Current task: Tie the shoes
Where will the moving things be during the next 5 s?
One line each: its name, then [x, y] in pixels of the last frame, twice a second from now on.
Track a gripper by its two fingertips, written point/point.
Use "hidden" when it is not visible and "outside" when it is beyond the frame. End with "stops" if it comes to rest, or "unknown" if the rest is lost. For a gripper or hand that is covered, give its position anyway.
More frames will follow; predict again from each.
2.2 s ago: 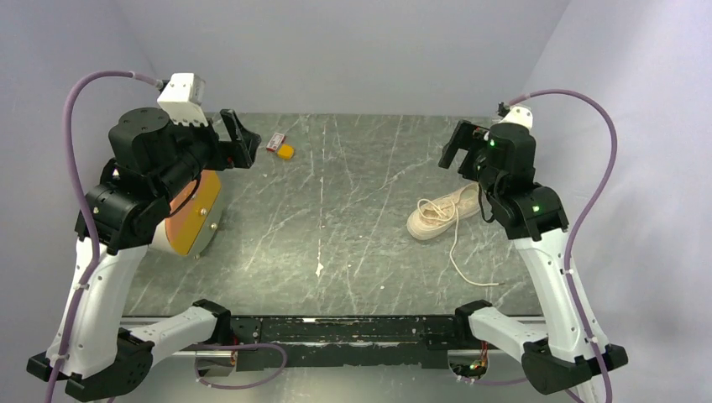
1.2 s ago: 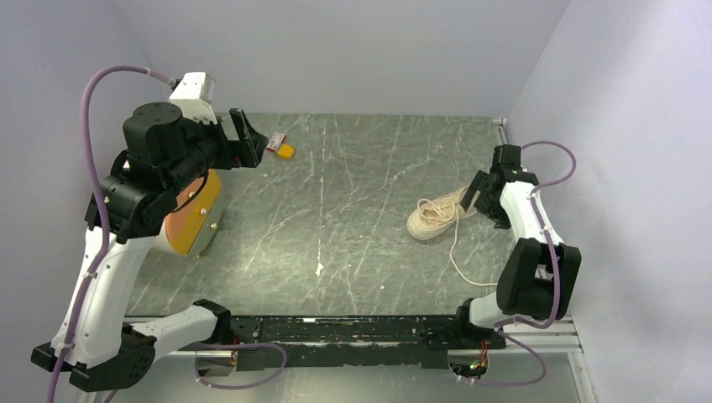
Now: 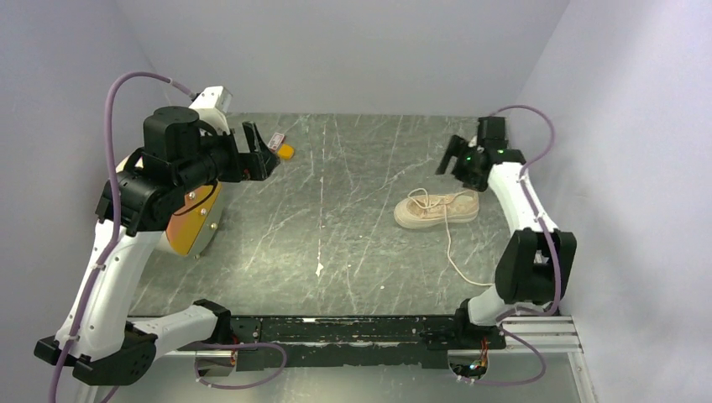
beige lace-up shoe: [436, 209] [436, 209] [423, 229] [419, 233] [408, 231] [362, 222] [327, 222] [348, 252] stops
robot's left gripper: [245, 158]/[279, 158] [251, 154]/[284, 155] [262, 173]/[292, 175] [287, 210]/[309, 209] [306, 221]/[326, 217] [277, 201]/[303, 202] [267, 195]/[294, 193] [287, 248]/[314, 239] [286, 270]/[312, 261] [283, 247]/[310, 247] [283, 244]/[310, 248]
robot's right gripper: [436, 173]/[461, 185] [441, 183]/[462, 194] [415, 228]/[436, 243] [423, 243]/[435, 249] [409, 253]/[419, 255] [351, 254]/[352, 254] [351, 250]/[352, 250] [351, 264]/[381, 257] [352, 233]/[371, 232] [327, 236]/[342, 235] [352, 225]/[353, 225]

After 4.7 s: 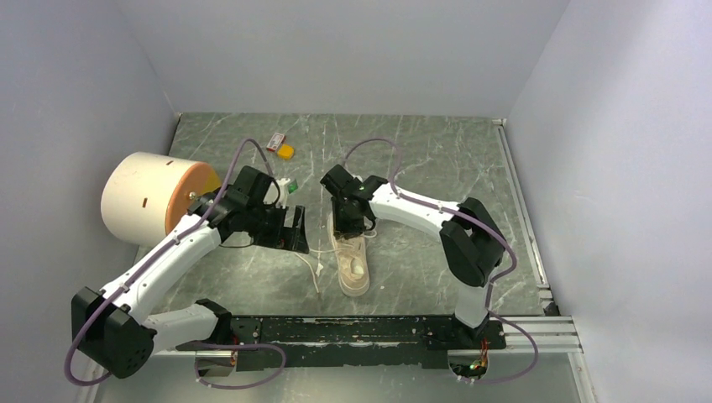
robot's left gripper: [281, 246]/[308, 250] [286, 243]/[311, 247] [292, 232]/[317, 237] [304, 233]/[322, 241] [310, 240]/[328, 248] [317, 251]/[330, 257] [319, 254]/[331, 259] [328, 237]/[328, 237] [331, 232]/[331, 232] [331, 231]/[332, 231] [336, 232]/[337, 232]
robot's right gripper: [337, 236]/[345, 236] [365, 232]/[366, 232] [394, 248]/[411, 250] [379, 251]/[389, 251] [371, 256]/[377, 255] [400, 245]/[400, 245] [399, 221]/[399, 221] [420, 248]/[421, 248] [402, 220]/[425, 218] [376, 249]/[382, 234] [372, 236]/[372, 236]

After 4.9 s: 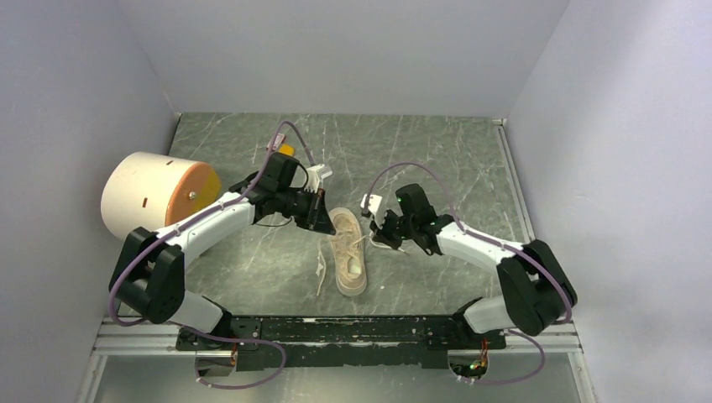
robot's left gripper: [335, 232]/[335, 232] [343, 231]/[343, 231] [349, 229]/[349, 229] stops
robot's right gripper: [373, 238]/[373, 238] [365, 230]/[365, 229] [360, 231]/[360, 231] [357, 230]/[357, 230] [357, 231]/[357, 231] [361, 232]/[366, 223] [370, 250]/[378, 236] [365, 243]/[365, 243] [389, 219]/[389, 219] [387, 191]/[388, 191] [382, 175]/[382, 174]

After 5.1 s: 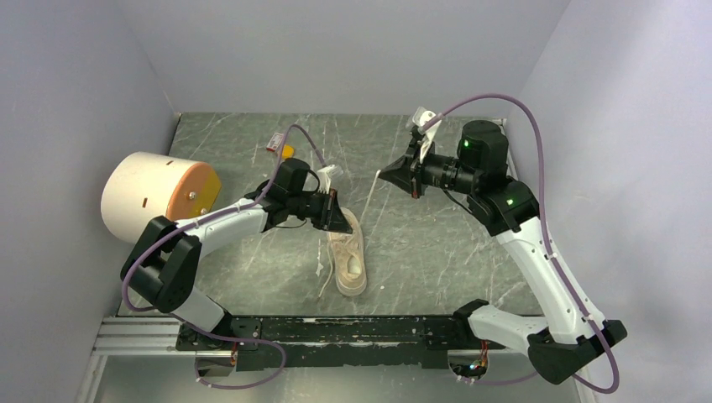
robot's right gripper: [379, 172]/[379, 172] [372, 159]/[372, 159] [371, 158]/[371, 158] [370, 158]/[371, 158] [369, 157]/[370, 157] [368, 157]/[368, 157] [363, 164]/[364, 164] [298, 203]/[298, 203] [318, 190]/[339, 194] [357, 238]/[380, 233] [297, 290]/[318, 280]

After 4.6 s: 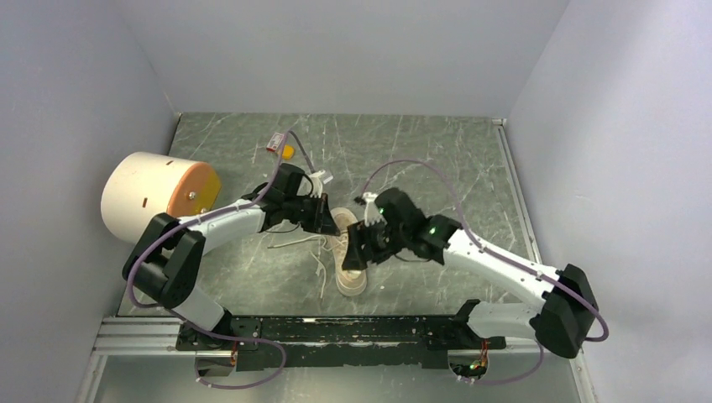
robot's left gripper: [340, 233]/[340, 233] [339, 235]/[339, 235] [336, 238]/[336, 238] [330, 238]/[334, 238] [306, 207]/[328, 212] [314, 225]/[328, 232] [330, 230]/[344, 237] [324, 225]/[340, 232] [320, 226]/[335, 233] [328, 228]/[340, 243] [341, 240]/[345, 249]
robot's right gripper: [343, 265]/[360, 258] [296, 289]/[313, 283] [313, 292]/[329, 290] [317, 288]/[317, 288] [316, 238]/[316, 238] [348, 203]/[348, 203] [344, 219]/[344, 219] [343, 226]/[343, 226] [343, 234]/[344, 234] [345, 241]/[346, 241] [347, 247]/[348, 247]

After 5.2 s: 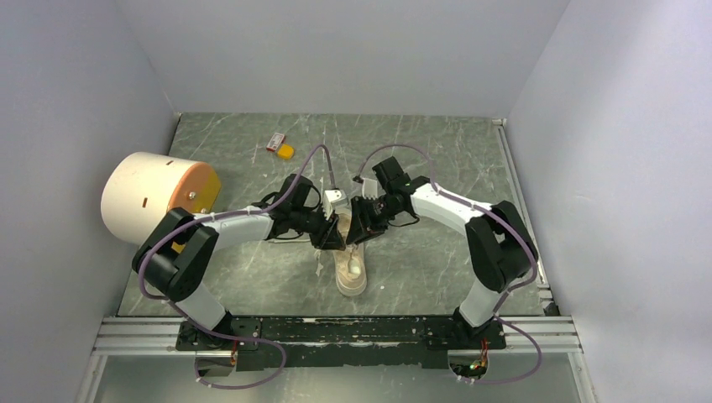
robot's left gripper: [344, 244]/[345, 248] [344, 245]/[345, 248] [344, 246]/[345, 249] [339, 240]/[343, 247] [308, 233]/[321, 236] [294, 229]/[310, 230] [291, 238]/[306, 235] [291, 237]/[291, 237] [255, 223]/[255, 223] [243, 240]/[243, 240] [236, 255]/[237, 255]
robot's right gripper: [347, 242]/[354, 242] [349, 254]/[355, 253] [346, 255]/[353, 253] [352, 250]/[353, 250] [374, 258]/[374, 258] [380, 261]/[380, 261] [378, 259]/[379, 259] [397, 257]/[397, 257] [443, 241]/[444, 241] [466, 246]/[466, 246] [467, 253]/[468, 253]

